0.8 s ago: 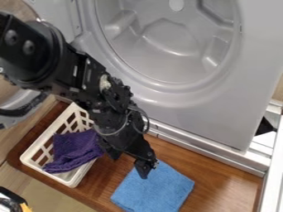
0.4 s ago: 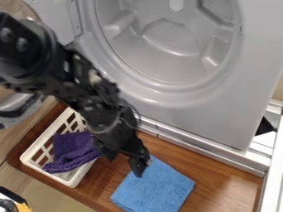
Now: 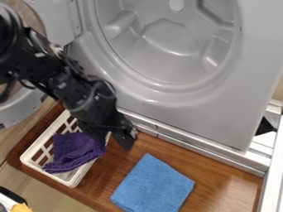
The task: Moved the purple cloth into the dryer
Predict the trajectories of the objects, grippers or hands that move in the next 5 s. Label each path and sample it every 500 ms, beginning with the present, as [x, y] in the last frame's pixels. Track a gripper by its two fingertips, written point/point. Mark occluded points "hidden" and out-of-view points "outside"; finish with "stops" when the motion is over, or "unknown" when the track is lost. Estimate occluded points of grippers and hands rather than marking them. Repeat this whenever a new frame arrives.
purple cloth: [77, 150] [77, 150] [78, 151] [82, 153] [85, 155] [86, 143] [94, 127] [123, 111] [153, 92] [166, 73] [166, 69]
white plastic basket: [70, 143] [70, 143] [71, 144] [76, 145] [80, 146] [75, 146] [72, 146] stops
black robot gripper: [128, 150]/[101, 145] [114, 155]/[87, 149] [105, 159]/[81, 153] [103, 162]/[87, 156] [101, 164]/[93, 159] [96, 145]/[89, 141] [100, 127]/[93, 124] [134, 108]/[127, 104] [172, 85]/[164, 82] [189, 73]/[180, 69] [192, 72]/[177, 68]

